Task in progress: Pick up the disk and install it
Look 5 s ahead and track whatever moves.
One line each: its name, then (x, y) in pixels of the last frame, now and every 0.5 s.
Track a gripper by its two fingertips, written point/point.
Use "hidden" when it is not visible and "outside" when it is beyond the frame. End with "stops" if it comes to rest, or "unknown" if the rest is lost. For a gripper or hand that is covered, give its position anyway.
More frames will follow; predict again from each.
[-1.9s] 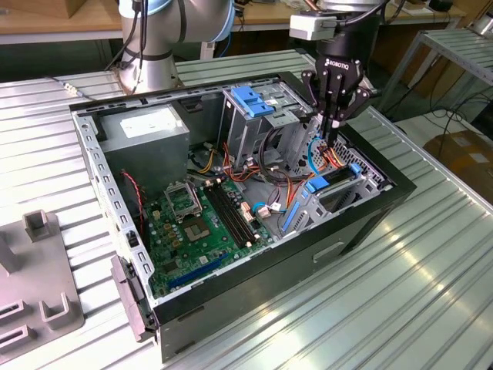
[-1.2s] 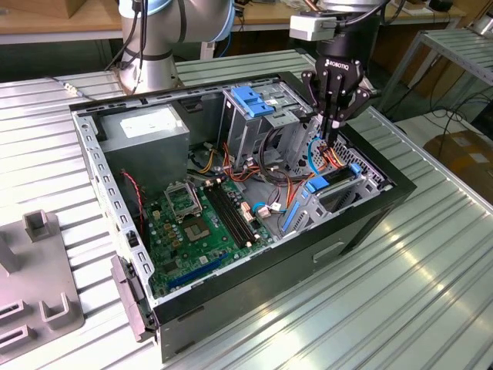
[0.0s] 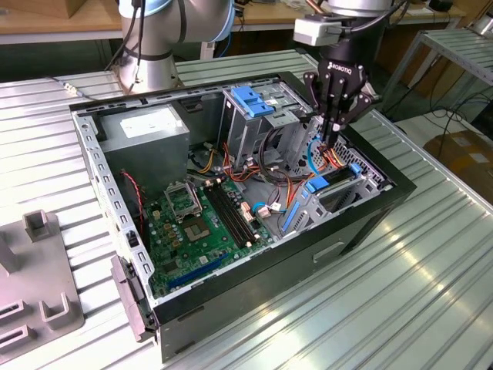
gripper: (328, 139)/(331, 141) (326, 140)/(329, 142) (331, 145)/(334, 147) (335, 150)/(338, 152) (327, 144)/(330, 147) (332, 150)/(335, 152) stops

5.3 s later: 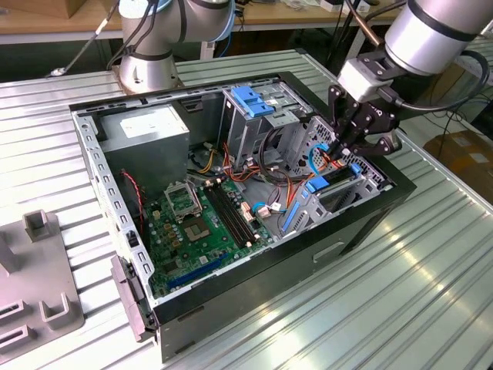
gripper: (334, 153)/(336, 156) (335, 155)/(337, 158) (339, 161)/(341, 164) (338, 165)/(340, 168) stops

